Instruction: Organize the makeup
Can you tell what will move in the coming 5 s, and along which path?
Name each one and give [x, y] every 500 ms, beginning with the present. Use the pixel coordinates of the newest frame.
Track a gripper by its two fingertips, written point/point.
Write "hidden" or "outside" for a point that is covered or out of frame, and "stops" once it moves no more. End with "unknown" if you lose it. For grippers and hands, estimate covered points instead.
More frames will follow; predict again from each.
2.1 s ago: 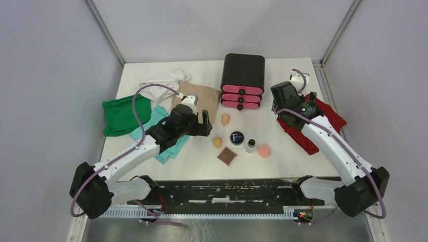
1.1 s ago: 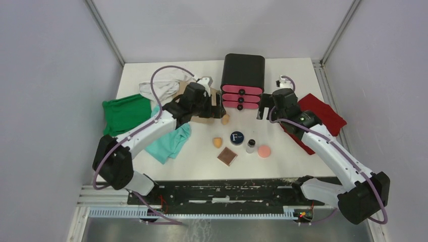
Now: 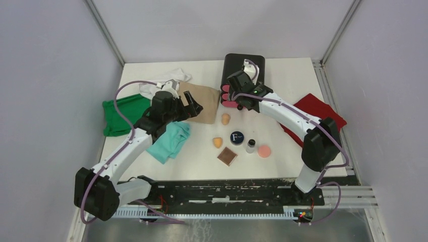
pink drawer with black knob: [242, 88] [242, 88] [242, 88] [242, 92] [243, 97] stops
robot's left gripper: [187, 112]/[202, 107] [186, 113]/[201, 108] [185, 114]/[200, 110] [186, 116]/[201, 112] [187, 120]/[203, 115] [188, 121]/[203, 116] [189, 123]/[204, 119] [192, 125]/[207, 122] stops
robot's right gripper: [234, 95]/[250, 98] [236, 93]/[247, 95] [240, 92]/[246, 92] [241, 97]/[247, 98] [242, 108]/[248, 108] [237, 111]/[256, 111] [256, 124]/[276, 125] [269, 140]/[288, 147] [264, 146]/[282, 154] [261, 149]/[278, 156] [258, 147]/[274, 153]

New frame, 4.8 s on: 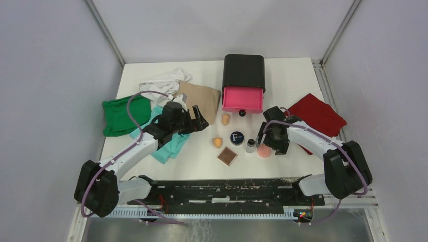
round pink powder puff: [264, 151] [266, 152] [267, 152] [269, 152] [270, 118] [242, 100] [237, 103] stops
robot's left gripper: [193, 127]/[208, 124] [193, 127]/[208, 124] [193, 128]/[208, 125] [193, 128]/[208, 125] [192, 128]/[208, 125] [192, 128]/[207, 125] [190, 129]/[206, 126] [190, 130]/[206, 127] [201, 136]/[218, 138] [213, 156]/[230, 163] [220, 153]/[237, 163]
robot's right gripper: [258, 146]/[275, 153] [260, 148]/[274, 154] [260, 150]/[275, 156] [264, 150]/[275, 154] [268, 114]/[280, 117] [237, 98]/[249, 100] [231, 96]/[245, 98] [233, 97]/[250, 100] [251, 132]/[268, 133] [254, 135]/[271, 137] [258, 130]/[276, 132]

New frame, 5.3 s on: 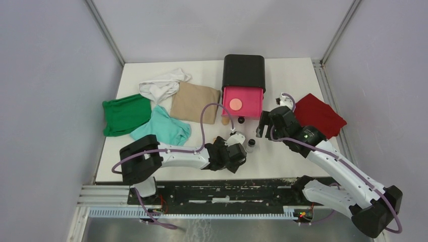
robot's left gripper: [218, 153]/[234, 163] [221, 154]/[235, 162] [221, 155]/[233, 162] [229, 136]/[243, 143] [243, 98]/[257, 102] [240, 100]/[254, 104] [240, 96]/[254, 99] [241, 94]/[254, 97] [240, 94]/[256, 97] [240, 97]/[257, 101] [227, 103]/[245, 108]
robot's right gripper: [257, 130]/[275, 132] [257, 131]/[275, 134] [257, 131]/[275, 134] [270, 126]/[288, 131] [283, 125]/[301, 132] [284, 127]/[302, 134] [283, 127]/[301, 134] [282, 127]/[300, 134] [281, 128]/[299, 135] [273, 128]/[290, 133] [264, 127]/[282, 130]

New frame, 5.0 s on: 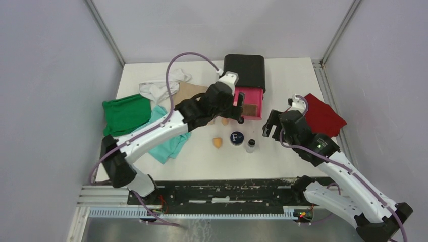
robot's left gripper: [224, 105]/[242, 110] [218, 135]/[234, 142] [226, 139]/[241, 146] [229, 137]/[245, 143] [228, 138]/[245, 143] [231, 137]/[244, 141] [229, 131]/[243, 136] [232, 112]/[246, 116] [236, 102]/[250, 105] [236, 96]/[249, 99] [235, 96]/[248, 99]

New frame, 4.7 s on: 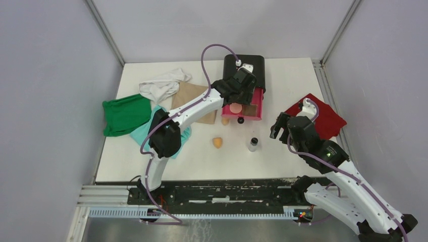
pink drawer with black knob: [243, 103] [243, 103] [243, 103] [243, 103] [243, 103] [243, 103] [242, 101] [241, 96] [242, 91] [243, 86] [243, 84]
robot's left gripper: [235, 97]/[248, 100] [235, 94]/[250, 97] [235, 94]/[252, 98] [237, 97]/[254, 102] [208, 107]/[227, 111] [194, 125]/[212, 127] [196, 127]/[214, 128] [195, 128]/[213, 129] [195, 127]/[213, 128] [196, 126]/[215, 127] [198, 93]/[216, 90]
robot's right gripper: [272, 128]/[290, 132] [271, 128]/[289, 132] [271, 128]/[289, 132] [267, 128]/[284, 132] [255, 131]/[263, 132] [247, 126]/[254, 128] [246, 117]/[254, 118] [245, 109]/[253, 110] [247, 94]/[254, 96] [248, 88]/[256, 91] [255, 89]/[264, 91]

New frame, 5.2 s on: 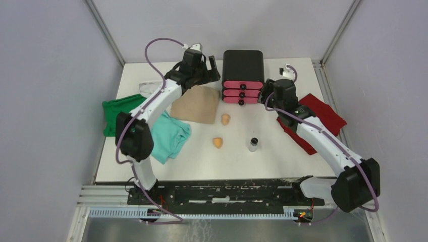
black drawer organizer: [243, 76] [245, 76] [249, 78] [250, 78] stops
pink drawer with black knob: [243, 84] [247, 84] [253, 86] [256, 86] [256, 86] stops
pink drawer with black knob: [242, 93] [245, 93] [252, 94] [254, 94] [255, 94] [255, 94] [255, 94] [257, 98] [260, 104] [262, 108] [262, 109]
robot's left gripper: [203, 80]/[220, 76] [218, 80]/[231, 74] [234, 90]/[246, 85] [229, 99]/[242, 95] [216, 108]/[230, 104] [214, 108]/[228, 105] [213, 109]/[227, 106] [212, 110]/[227, 107] [212, 112]/[226, 108] [212, 112]/[226, 108] [210, 115]/[224, 112]
robot's right gripper: [260, 94]/[270, 96] [270, 106]/[282, 109] [257, 112]/[274, 113] [251, 109]/[265, 106] [250, 105]/[263, 102] [250, 99]/[260, 97] [253, 97]/[258, 96] [258, 105]/[263, 104] [264, 118]/[270, 117] [263, 118]/[275, 117] [253, 137]/[267, 136]

